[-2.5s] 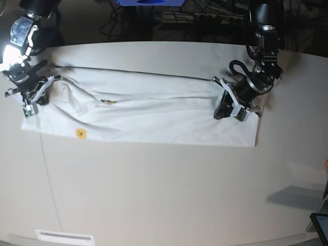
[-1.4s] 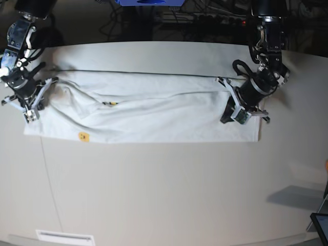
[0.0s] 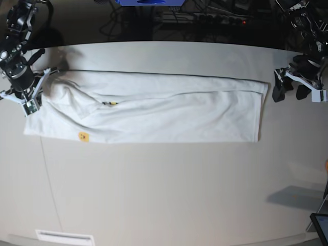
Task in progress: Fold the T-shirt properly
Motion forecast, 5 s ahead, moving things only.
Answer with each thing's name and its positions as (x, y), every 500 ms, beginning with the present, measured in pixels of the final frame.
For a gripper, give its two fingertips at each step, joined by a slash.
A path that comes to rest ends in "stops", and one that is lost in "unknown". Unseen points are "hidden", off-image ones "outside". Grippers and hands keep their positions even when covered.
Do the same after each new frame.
white T-shirt: (143, 107) (143, 107) (143, 107) (143, 107) (143, 106) (144, 106) (142, 108) (135, 109) (127, 110) (119, 110) (111, 110)
robot's left gripper: (294, 96)/(274, 97) (279, 98)/(260, 100) (265, 104)/(247, 106) (254, 108)/(236, 108) (246, 104)/(243, 104) (247, 106)/(246, 106) (249, 108)/(247, 107) (251, 116)/(250, 116) (202, 112)/(200, 111) (160, 112)/(158, 110) (152, 107)/(151, 105)
robot's right gripper: (38, 105)/(37, 105) (38, 102)/(38, 102) (38, 102)/(38, 102) (38, 102)/(38, 102) (39, 100)/(38, 100) (39, 100)/(38, 100) (61, 98)/(60, 98) (63, 100)/(63, 100) stops

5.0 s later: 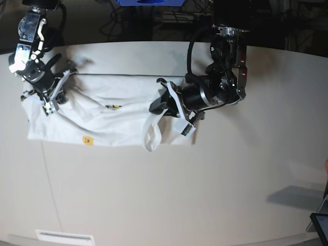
white T-shirt: (111, 110) (110, 110) (110, 110) (110, 110) (110, 110) (107, 112) (110, 108) (110, 108) (125, 108) (132, 108) (133, 108)
robot's left gripper: (152, 107)/(151, 105) (147, 108)/(145, 107) (129, 113)/(120, 103) (130, 123)/(121, 111) (149, 110)/(149, 110) (157, 101)/(157, 101) (167, 107)/(167, 107) (179, 106)/(179, 106) (197, 108)/(197, 108) (222, 121)/(222, 121) (250, 114)/(250, 114)
robot's right gripper: (63, 99)/(63, 99) (63, 99)/(63, 100) (63, 99)/(63, 100) (64, 99)/(63, 100) (63, 101)/(63, 101) (63, 100)/(63, 100) (63, 100)/(63, 100) (62, 101)/(61, 101) (43, 113)/(34, 116) (38, 116)/(16, 119) (44, 106)/(26, 103)

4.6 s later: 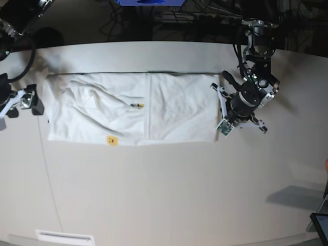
white T-shirt: (133, 108) (133, 108) (133, 108) (133, 108) (133, 108) (134, 108) (135, 108) (134, 107) (129, 105) (121, 107) (111, 112)
robot's left gripper: (224, 120)/(224, 120) (249, 113)/(249, 113) (251, 100)/(251, 100) (243, 101)/(243, 101) (233, 104)/(233, 104) (232, 107)/(232, 107) (230, 106)/(230, 106) (230, 106)/(230, 106) (216, 106)/(216, 106) (193, 104)/(193, 104) (184, 111)/(184, 111)
robot's right gripper: (40, 114)/(18, 115) (44, 107)/(27, 104) (46, 110)/(30, 106) (57, 110)/(41, 107) (62, 108)/(46, 106) (71, 109)/(55, 107) (69, 105)/(59, 104) (66, 101)/(65, 101) (58, 102)/(57, 102) (54, 106)/(53, 106) (48, 116)/(47, 116)

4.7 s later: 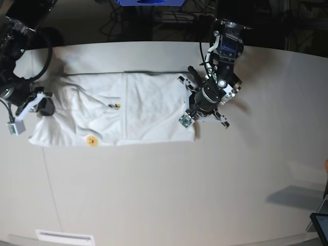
white T-shirt: (117, 109) (105, 115) (99, 117) (98, 116) (103, 114) (108, 112) (117, 112) (121, 109) stops
robot's left gripper: (188, 106)/(188, 106) (171, 112)/(171, 112) (147, 112)/(147, 112) (141, 111)/(141, 111) (142, 111)/(142, 111) (170, 111)/(170, 111) (210, 104)/(210, 104) (192, 106)/(191, 106) (228, 105)/(228, 105) (257, 87)/(257, 87) (243, 85)/(242, 85)
robot's right gripper: (51, 113)/(49, 113) (47, 118)/(46, 118) (45, 125)/(43, 124) (84, 124)/(82, 124) (108, 112)/(106, 111) (111, 108)/(109, 108) (127, 109)/(125, 109) (157, 105)/(145, 102) (155, 120)/(137, 117) (135, 111)/(134, 111) (117, 113)/(116, 112)

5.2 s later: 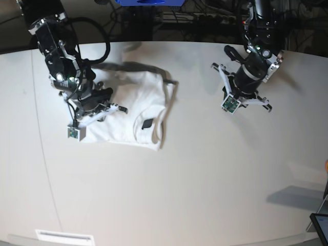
white T-shirt: (123, 109) (123, 109) (123, 109) (124, 110) (129, 115) (116, 121) (101, 122) stops
robot's left gripper: (224, 103)/(224, 103) (154, 113)/(154, 113) (145, 94)/(145, 94) (156, 97)/(156, 97) (166, 114)/(166, 114) (154, 139)/(154, 139) (125, 143)/(125, 143) (111, 152)/(111, 152) (110, 177)/(109, 176) (171, 134)/(171, 134) (163, 122)/(163, 121)
robot's right gripper: (104, 119)/(103, 118) (79, 110)/(79, 109) (85, 104)/(85, 104) (93, 90)/(93, 90) (97, 80)/(96, 80) (107, 74)/(107, 74) (106, 74)/(106, 74) (111, 69)/(111, 69) (107, 69)/(107, 69) (73, 73)/(73, 73) (60, 100)/(60, 100)

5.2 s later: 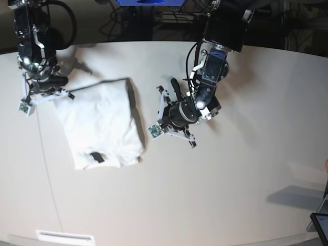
robot's left gripper: (161, 122)/(161, 122) (150, 127)/(150, 126) (139, 132)/(139, 132) (140, 138)/(140, 138) (127, 139)/(127, 139) (140, 154)/(140, 154) (122, 148)/(122, 148) (119, 131)/(119, 131) (124, 136)/(124, 135) (129, 150)/(129, 150) (153, 160)/(153, 160)
robot's right gripper: (53, 97)/(53, 97) (28, 107)/(27, 107) (34, 111)/(33, 111) (48, 109)/(48, 109) (60, 101)/(60, 101) (51, 112)/(51, 112) (66, 118)/(66, 118) (68, 103)/(68, 103) (66, 92)/(66, 92) (63, 95)/(63, 95) (38, 140)/(37, 140)

